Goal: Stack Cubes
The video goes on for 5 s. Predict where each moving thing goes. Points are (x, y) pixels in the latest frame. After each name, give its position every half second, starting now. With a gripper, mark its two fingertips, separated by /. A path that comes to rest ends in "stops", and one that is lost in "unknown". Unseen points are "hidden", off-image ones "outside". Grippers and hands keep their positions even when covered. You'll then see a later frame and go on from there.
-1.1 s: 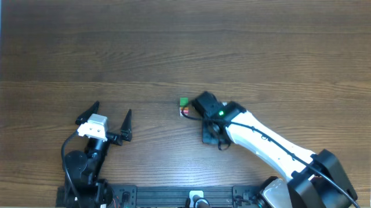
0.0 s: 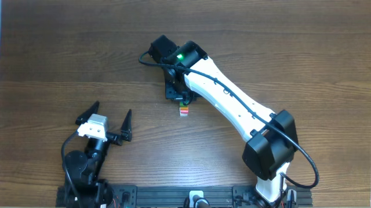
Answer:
robot's right gripper: (182, 97)/(187, 96) (182, 98)/(186, 98) (182, 100)/(187, 99) (182, 100)/(186, 100) (181, 99)/(186, 99) (181, 98)/(186, 98) (181, 99)/(186, 98) (176, 100)/(193, 99) (170, 100)/(197, 97) (195, 39)/(227, 38) (252, 32)/(291, 33)

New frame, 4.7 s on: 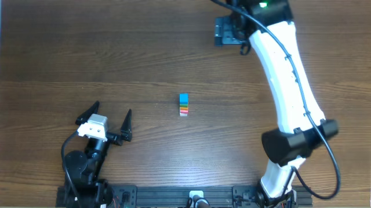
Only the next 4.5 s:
robot's right gripper: (226, 37)/(261, 36) (271, 40)/(314, 43) (264, 88)/(300, 90) (268, 104)/(303, 107) (256, 110)/(289, 108) (251, 109)/(283, 105) stops

